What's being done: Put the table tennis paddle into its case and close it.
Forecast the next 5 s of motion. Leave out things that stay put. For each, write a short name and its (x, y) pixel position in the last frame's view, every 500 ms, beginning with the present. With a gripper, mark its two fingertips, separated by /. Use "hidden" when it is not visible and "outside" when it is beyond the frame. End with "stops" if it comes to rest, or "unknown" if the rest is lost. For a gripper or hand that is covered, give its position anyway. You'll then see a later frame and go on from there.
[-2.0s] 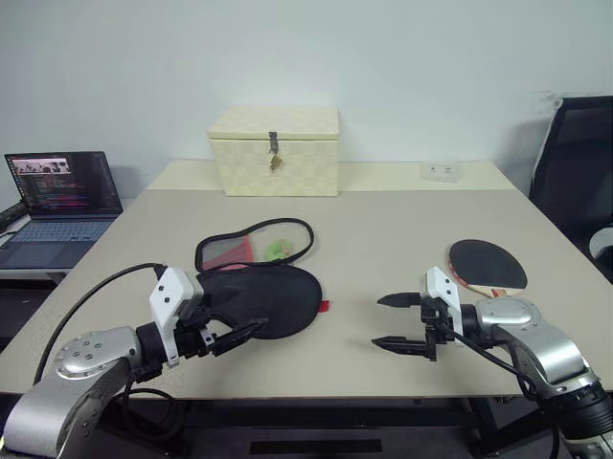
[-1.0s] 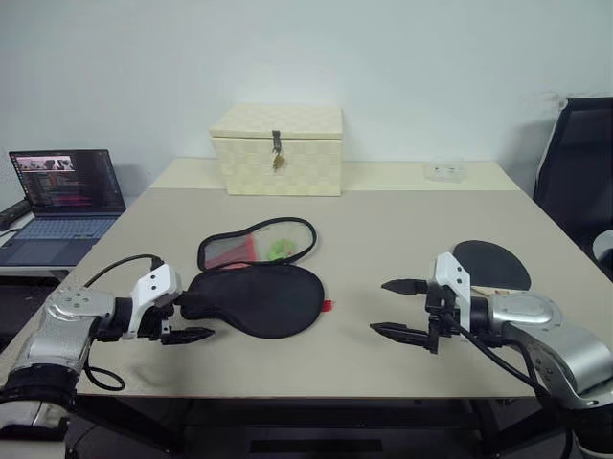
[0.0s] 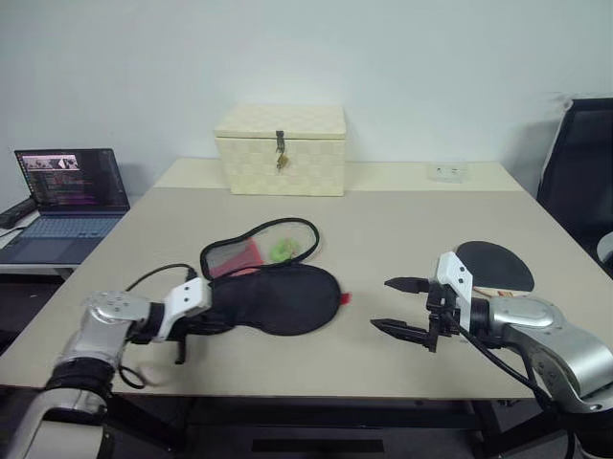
black and red paddle case: (271, 279) (328, 267) (323, 270) (326, 269) (326, 270) (327, 270) (342, 269) (351, 267) stops
green zipper pull charm: (284, 251) (301, 251) (296, 251) (299, 251) (298, 252) (298, 252) (304, 253) stops
left gripper: (234, 326)/(230, 318) (342, 307)/(337, 302) (325, 318)/(312, 298) (259, 327)/(249, 306) (261, 325)/(251, 303) (263, 324)/(253, 301) (269, 324)/(259, 300) (276, 322)/(267, 297) (288, 316)/(280, 290) (300, 314)/(295, 285) (301, 306)/(298, 274)
right gripper: (370, 320)/(384, 283) (388, 324)/(401, 286) (386, 319)/(405, 292) (355, 317)/(382, 306) (351, 313)/(369, 304) (347, 309)/(355, 302) (382, 295)/(387, 288) (417, 287)/(425, 276) (453, 286)/(470, 262) (478, 292)/(501, 260) (480, 292)/(504, 260)

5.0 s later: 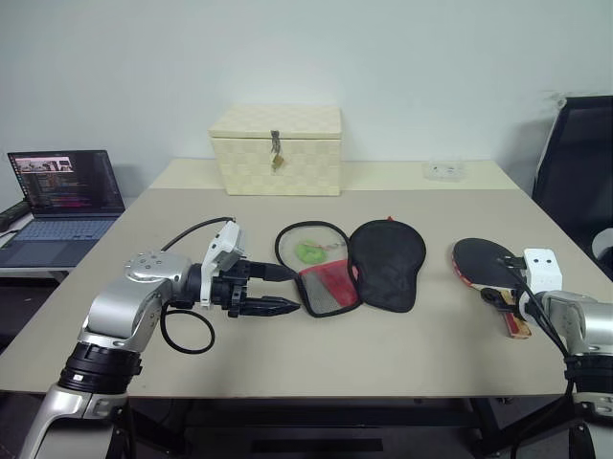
black and red paddle case: (349, 267) (348, 267) (344, 265) (348, 266) (346, 265) (344, 265) (344, 265) (347, 265) (362, 261) (379, 254) (383, 260)
table tennis paddle: (491, 278) (489, 274) (479, 247) (380, 245) (382, 251) (381, 256) (381, 256) (384, 256) stops
left gripper: (301, 306)/(298, 274) (299, 306)/(296, 275) (286, 310)/(282, 281) (282, 315)/(275, 287) (282, 315)/(275, 286) (283, 310)/(276, 282) (261, 298)/(253, 283) (261, 282)/(257, 279) (310, 262)/(306, 258) (346, 238)/(342, 235) (318, 245)/(315, 242)
right gripper: (480, 292)/(504, 259) (478, 294)/(500, 264) (476, 269)/(489, 261) (382, 269)/(394, 263) (380, 274)/(391, 267) (369, 273)/(385, 248) (357, 267)/(385, 250) (371, 258)/(397, 239) (383, 252)/(411, 235) (397, 255)/(426, 238) (401, 263)/(427, 239)

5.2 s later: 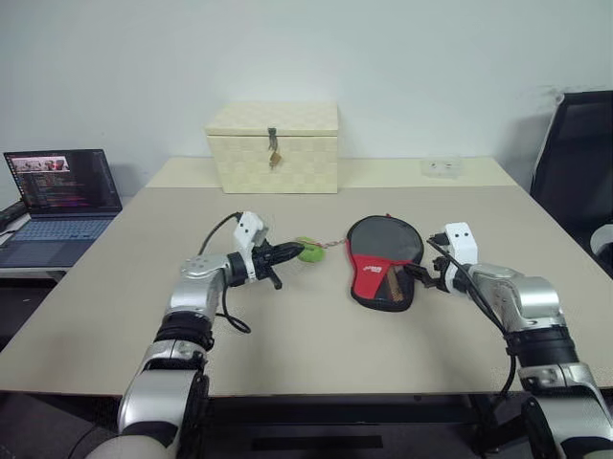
black and red paddle case: (384, 262) (381, 262) (363, 265) (338, 284) (323, 317) (326, 321) stops
table tennis paddle: (386, 257) (382, 257) (365, 260) (341, 276) (327, 304) (330, 309) (330, 311) (330, 312) stops
green zipper pull charm: (308, 252) (306, 252) (297, 252) (285, 254) (277, 258) (278, 260) (277, 261) (278, 261) (289, 258) stops
left gripper: (305, 248)/(302, 245) (303, 245)/(300, 243) (305, 257)/(302, 254) (305, 287)/(302, 283) (299, 317)/(296, 311) (299, 314)/(296, 309) (298, 312)/(295, 307) (288, 301)/(280, 294) (283, 273)/(258, 255) (284, 269)/(268, 258) (285, 266)/(278, 260)
right gripper: (403, 267)/(427, 240) (394, 273)/(410, 256) (373, 278)/(379, 274) (349, 295)/(354, 292) (337, 329)/(342, 325) (342, 334)/(346, 331) (343, 334)/(352, 326) (333, 313)/(359, 288) (300, 309)/(326, 285) (303, 308)/(326, 285) (305, 308)/(327, 284)

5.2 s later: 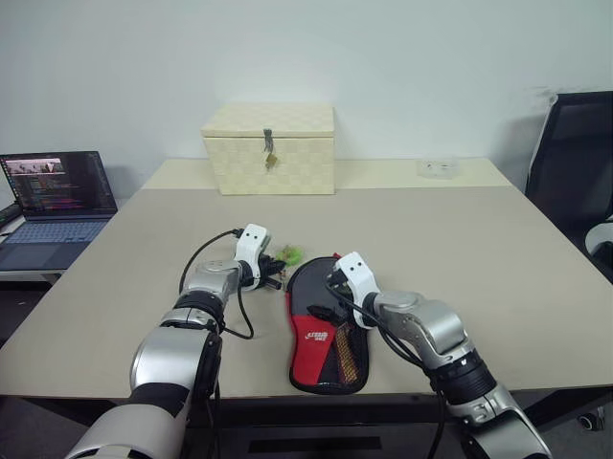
black and red paddle case: (329, 323) (333, 324) (337, 324) (336, 324) (332, 324) (331, 325) (335, 325) (333, 325) (339, 325) stops
table tennis paddle: (334, 311) (338, 311) (342, 311) (342, 311) (338, 312) (336, 312) (339, 312) (338, 312) (344, 312) stops
green zipper pull charm: (287, 257) (319, 240) hidden hidden (400, 289) (395, 277) (395, 278) (393, 278) (414, 294) (408, 336) (393, 382)
left gripper: (285, 265)/(282, 261) (317, 244)/(313, 240) (353, 254)/(350, 250) (387, 273)/(386, 269) (402, 286)/(399, 281) (377, 247)/(359, 225) (347, 303)/(337, 279) (347, 320)/(340, 293) (352, 324)/(345, 296) (359, 323)/(352, 295) (367, 322)/(359, 294)
right gripper: (306, 308)/(328, 284) (312, 332)/(334, 307) (317, 347)/(338, 322) (317, 351)/(338, 324) (313, 347)/(335, 323) (322, 336)/(348, 307) (381, 299)/(400, 276) (390, 287)/(398, 277) (417, 301)/(421, 295) (412, 342)/(415, 336) (397, 387)/(400, 382)

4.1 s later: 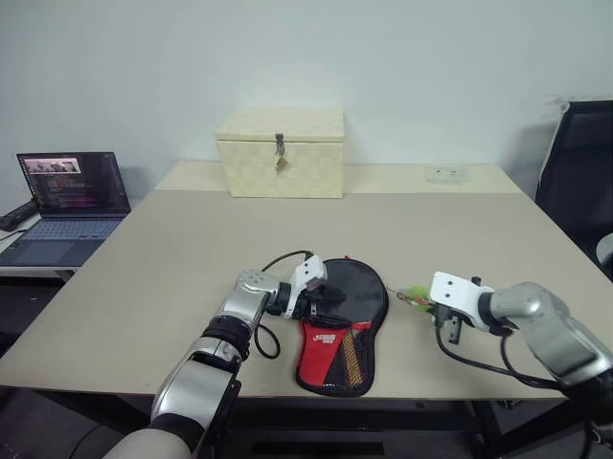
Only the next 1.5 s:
green zipper pull charm: (420, 298) (405, 345) (390, 391) (375, 426)
left gripper: (352, 324)/(346, 296) (360, 323)/(353, 295) (368, 321)/(360, 294) (374, 320)/(365, 293)
right gripper: (424, 305)/(427, 299) (409, 351)/(412, 345) (394, 397)/(397, 391) (377, 418)/(381, 411)

